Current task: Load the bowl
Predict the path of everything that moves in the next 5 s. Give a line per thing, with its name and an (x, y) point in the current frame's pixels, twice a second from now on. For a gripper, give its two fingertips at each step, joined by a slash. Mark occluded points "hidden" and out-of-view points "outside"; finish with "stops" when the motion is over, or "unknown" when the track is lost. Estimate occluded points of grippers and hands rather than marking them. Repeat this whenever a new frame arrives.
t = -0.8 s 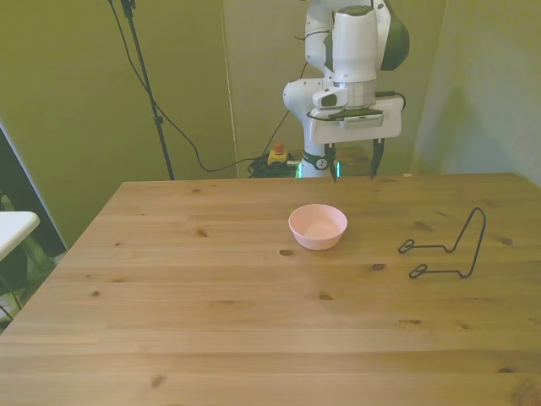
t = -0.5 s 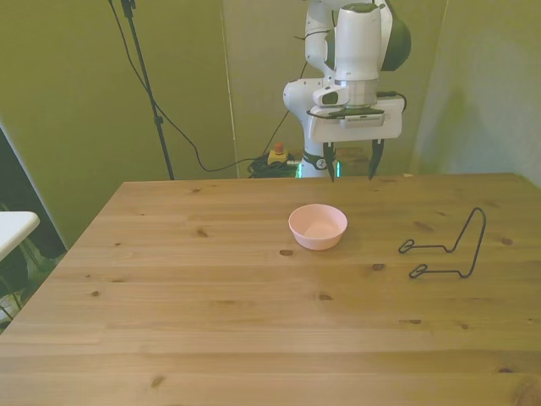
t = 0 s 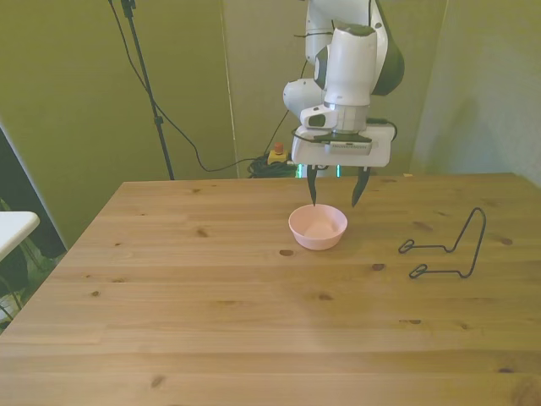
pink bowl: (318, 227) (318, 227) (315, 227) (312, 228) (331, 214) (382, 208) (421, 217) (445, 225) (449, 228) (450, 232) (447, 236)
gripper: (315, 203)/(351, 204) (315, 225)/(351, 228) (319, 226)/(345, 228) (328, 230)/(340, 231) (345, 219)/(346, 219) (398, 193)/(398, 193) (448, 197)/(448, 197) (464, 203)/(464, 203) (470, 203)/(470, 203) (465, 209)/(465, 209) (463, 213)/(463, 213)

